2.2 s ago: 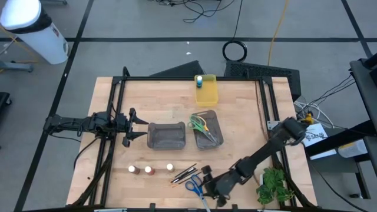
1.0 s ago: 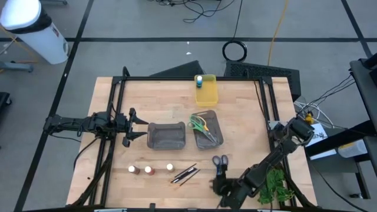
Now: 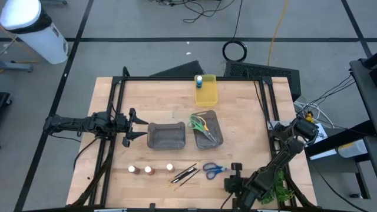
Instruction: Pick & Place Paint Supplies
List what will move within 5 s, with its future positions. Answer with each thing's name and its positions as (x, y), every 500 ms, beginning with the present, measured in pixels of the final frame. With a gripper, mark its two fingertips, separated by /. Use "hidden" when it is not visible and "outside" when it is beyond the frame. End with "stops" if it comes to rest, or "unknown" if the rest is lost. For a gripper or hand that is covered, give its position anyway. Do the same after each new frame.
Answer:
blue scissors: (217, 170) (217, 170) (217, 170) (217, 170) (216, 170) (217, 169) (215, 173) (211, 177) (209, 179) stops
robot's right gripper: (226, 183)/(226, 183) (218, 185)/(218, 184) (213, 196)/(212, 189) (213, 191)/(212, 181) (209, 189)/(208, 179) (211, 180)/(211, 172) (206, 179)/(206, 177) (199, 189)/(199, 187) (212, 178)/(212, 178) (215, 190)/(215, 190) (205, 183)/(205, 183)

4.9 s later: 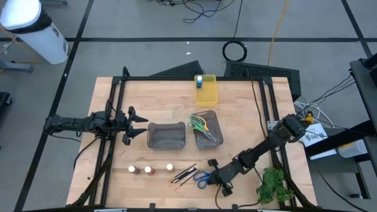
blue scissors: (208, 178) (207, 175) (207, 172) (208, 172) (209, 174) (210, 175) stops
robot's left gripper: (148, 120)/(147, 129) (148, 120)/(146, 129) (147, 127)/(142, 136) (172, 154)/(167, 165) (206, 163)/(203, 174) (204, 168)/(203, 168) (202, 170)/(202, 171) (202, 170)/(202, 170) stops
robot's right gripper: (207, 185)/(207, 185) (206, 183)/(206, 183) (210, 180)/(210, 180) (211, 173)/(211, 173) (219, 169)/(219, 169) (221, 168)/(221, 168) (221, 169)/(221, 169) (228, 181)/(225, 176) (236, 182)/(237, 176) (230, 188)/(232, 183) (229, 185)/(231, 180)

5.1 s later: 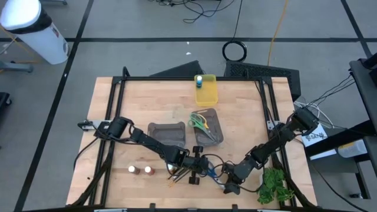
blue scissors: (213, 174) (215, 174) (217, 174) (219, 171) (219, 167) (219, 167) (219, 168) (215, 171) (204, 158) (196, 125) (199, 126)
robot's left gripper: (204, 167)/(204, 167) (204, 166)/(204, 166) (205, 167)/(205, 168) (206, 164)/(206, 164) (206, 164)/(206, 164) (206, 163)/(206, 163) (206, 163)/(206, 164) (217, 168)/(217, 168) (215, 168)/(215, 170) (211, 165)/(211, 166) (209, 160)/(209, 161)
robot's right gripper: (229, 184)/(230, 180) (227, 183)/(227, 179) (225, 175)/(225, 170) (219, 182)/(218, 178) (231, 173)/(230, 165) (236, 173)/(235, 166) (240, 166)/(240, 165) (232, 171)/(232, 170) (214, 158)/(214, 158) (207, 131)/(207, 130) (208, 133)/(210, 129)

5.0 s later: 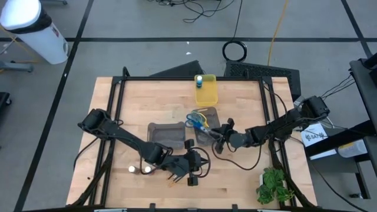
blue scissors: (199, 125) (199, 133) stops
brown paint bottle: (134, 170) (134, 170) (134, 170) (134, 170) (134, 170) (134, 170) (134, 169) (136, 164) (136, 162) stops
robot's left gripper: (209, 160)/(209, 161) (208, 159)/(208, 160) (198, 158)/(199, 160) (150, 160)/(151, 161) (127, 177)/(134, 181) (130, 177)/(137, 181) (134, 172)/(141, 177) (137, 168)/(145, 171) (139, 164)/(146, 168) (143, 162)/(149, 165) (144, 166)/(144, 166)
robot's right gripper: (209, 133)/(210, 130) (207, 135)/(209, 129) (206, 138)/(208, 132) stops

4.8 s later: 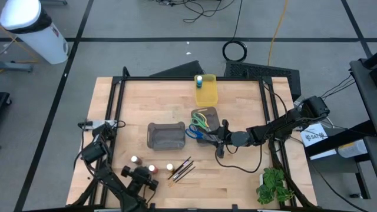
red paint bottle: (153, 170) (153, 170) (154, 170) (154, 166) (156, 161) (160, 158) (162, 161) (163, 162) (179, 158) (196, 154) (201, 152)
robot's left gripper: (145, 166)/(145, 166) (147, 169)/(148, 169) (150, 178)/(153, 181) (156, 168)/(163, 174) (151, 164)/(158, 170) (157, 154)/(165, 160) (163, 155)/(167, 158) (165, 155)/(168, 158) (200, 155)/(202, 159) (202, 154)/(203, 159) (203, 151)/(204, 156)
robot's right gripper: (205, 140)/(206, 133) (205, 140)/(206, 133) (205, 140)/(206, 133) (205, 140)/(206, 133) (205, 140)/(206, 133) (205, 140)/(206, 133) (205, 140)/(206, 133) (204, 140)/(206, 133) (202, 155)/(201, 147) (201, 161)/(199, 153) (199, 160)/(198, 154)

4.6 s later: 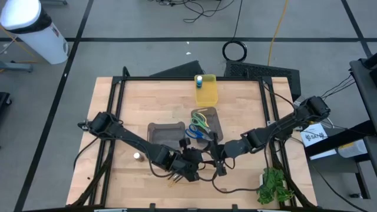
red paint bottle: (199, 153) (201, 152) (203, 151) (203, 134) (205, 98) (210, 81) stops
robot's left gripper: (202, 153)/(203, 158) (202, 151)/(204, 156) (202, 150)/(204, 160) (187, 137)/(192, 150) (176, 124)/(181, 135) (174, 110)/(177, 121) stops
robot's right gripper: (200, 162)/(199, 153) (198, 159)/(198, 154) (198, 156)/(198, 152) (200, 138)/(200, 134) (206, 90)/(207, 86) (209, 76)/(211, 74) (208, 79)/(210, 77) (206, 80)/(211, 74) (193, 148)/(192, 139) (183, 172)/(181, 165) (187, 165)/(187, 158)

